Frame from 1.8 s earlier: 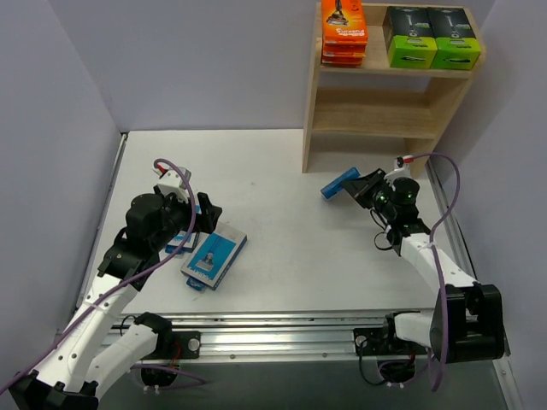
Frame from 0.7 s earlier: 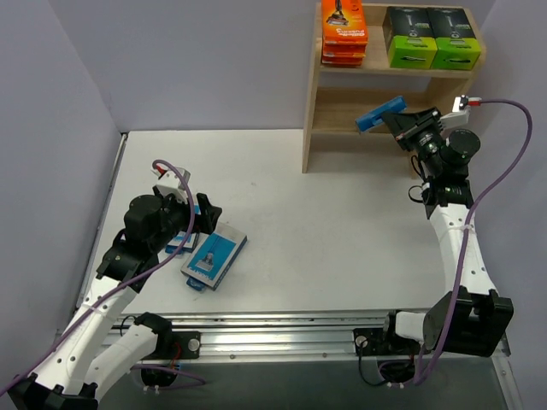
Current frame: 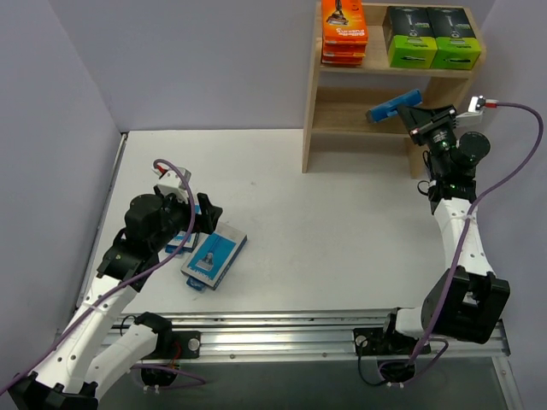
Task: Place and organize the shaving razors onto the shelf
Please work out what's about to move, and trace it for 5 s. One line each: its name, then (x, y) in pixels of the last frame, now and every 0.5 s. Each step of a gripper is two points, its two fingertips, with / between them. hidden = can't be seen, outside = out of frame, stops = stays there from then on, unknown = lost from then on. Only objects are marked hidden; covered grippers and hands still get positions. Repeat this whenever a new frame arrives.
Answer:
blue razor box: (394, 107) (402, 120) (405, 128) (406, 126) (408, 121) (410, 115) (413, 110) stops
robot's right gripper: (399, 106)/(400, 107) (413, 125)/(413, 126) (417, 146)/(417, 147) (415, 152)/(415, 154) (417, 142)/(417, 144) (419, 137)/(419, 139) (420, 132)/(420, 134) (421, 130)/(421, 132) stops

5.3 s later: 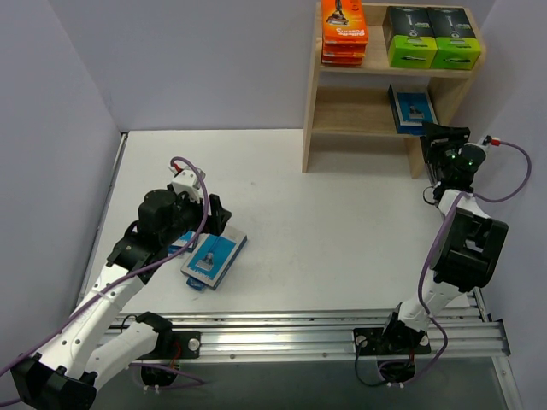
blue razor box: (215, 255) (215, 255) (215, 255) (215, 255) (226, 245) (239, 235) (249, 226) stops
robot's left gripper: (204, 205)/(230, 213) (201, 205)/(228, 213) (194, 203)/(222, 210) (184, 202)/(213, 206) (180, 201)/(209, 205) (183, 201)/(212, 206) (185, 202)/(214, 207) stops
robot's right gripper: (425, 123)/(424, 136) (419, 137)/(420, 154) (307, 220)/(319, 227) (246, 249)/(263, 250) (230, 247)/(246, 247) (244, 229)/(250, 230) (262, 205)/(271, 205) (264, 216)/(277, 217) (259, 259)/(269, 262) (253, 264)/(259, 269) (252, 261)/(256, 268)

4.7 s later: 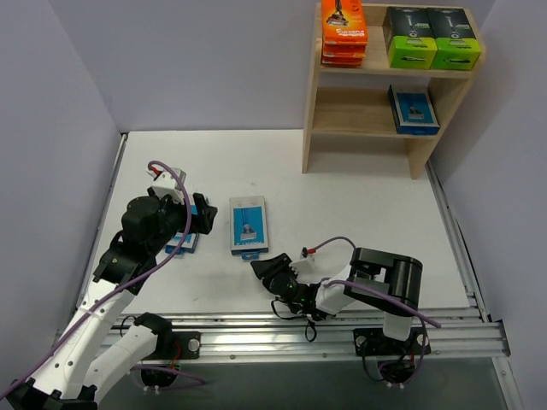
blue razor box: (249, 226) (249, 226) (248, 226) (248, 226) (248, 223) (253, 217) (277, 214) (312, 215) (343, 207) (353, 166) (356, 139)
robot's right gripper: (253, 263)/(259, 269) (251, 259)/(255, 265) (250, 253)/(253, 258) (248, 250)/(251, 255) (250, 250)/(252, 253) (259, 241)/(260, 242) (269, 223)/(271, 224) (311, 215)/(312, 216) (339, 207)/(340, 208) (349, 156)/(350, 158) (362, 118)/(363, 119)

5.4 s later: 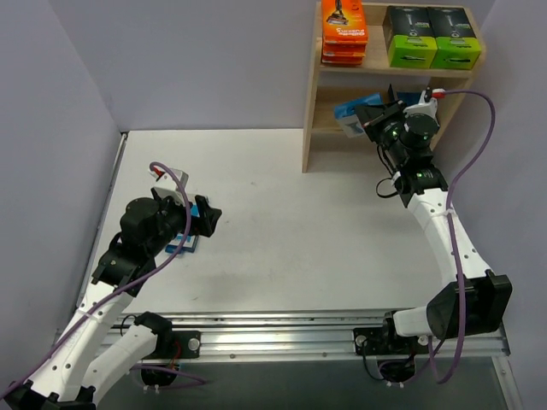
blue razor box: (359, 114) (358, 103) (356, 114) (361, 117) (366, 119) (369, 118) (373, 113) (372, 109) (376, 108) stops
robot's right gripper: (356, 106)/(357, 108) (357, 97)/(358, 99) (358, 123)/(359, 125) (366, 143)/(367, 145) (370, 145)/(370, 147) (372, 140)/(373, 142) (375, 135)/(375, 137) (374, 130)/(374, 132) (378, 129)/(378, 131) stops

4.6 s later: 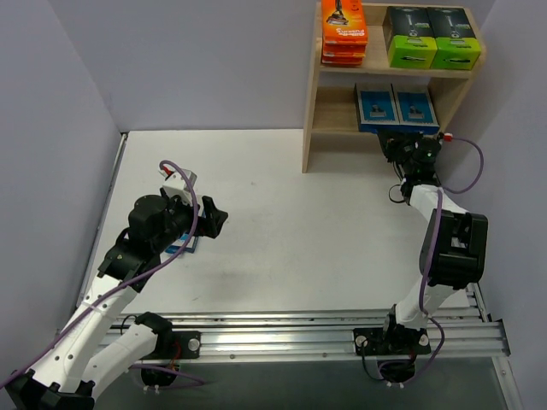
robot's left gripper: (200, 206)/(227, 213) (201, 206)/(227, 213) (201, 206)/(227, 214) (201, 206)/(227, 214) (201, 206)/(227, 214) (199, 205)/(225, 212) (195, 204)/(223, 211) (182, 204)/(211, 207) (145, 215)/(172, 205) (144, 226)/(166, 210) (161, 225)/(180, 211)
robot's right gripper: (380, 129)/(380, 131) (380, 129)/(380, 131) (381, 129)/(380, 132) (382, 129)/(382, 133) (382, 127)/(382, 134) (386, 125)/(385, 134) (380, 151)/(380, 161) (334, 201)/(338, 209) (327, 223)/(334, 228) (325, 237)/(333, 240) (324, 244)/(332, 247)

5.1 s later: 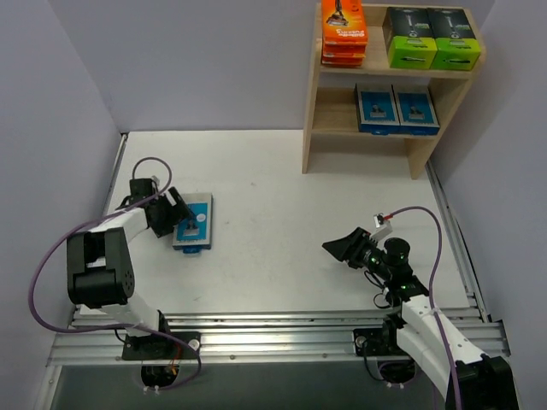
blue razor box: (193, 222) (215, 219) (235, 216) (235, 216) (235, 216) (235, 216) (234, 215) (229, 213) (227, 213) (230, 212) (244, 209)
robot's left gripper: (176, 228)/(195, 215) (226, 230)/(247, 223) (199, 201)/(219, 195) (200, 199)/(213, 196) (191, 203)/(216, 202) (186, 208)/(214, 209) (188, 210)/(216, 212) stops
robot's right gripper: (324, 244)/(333, 247) (324, 244)/(333, 247) (325, 250)/(329, 252) (327, 247)/(331, 249) (311, 242)/(318, 246) (271, 219)/(278, 222) (263, 223)/(269, 226) (259, 220)/(263, 222) (255, 218)/(256, 219) (257, 217)/(258, 218) (271, 208)/(272, 209)

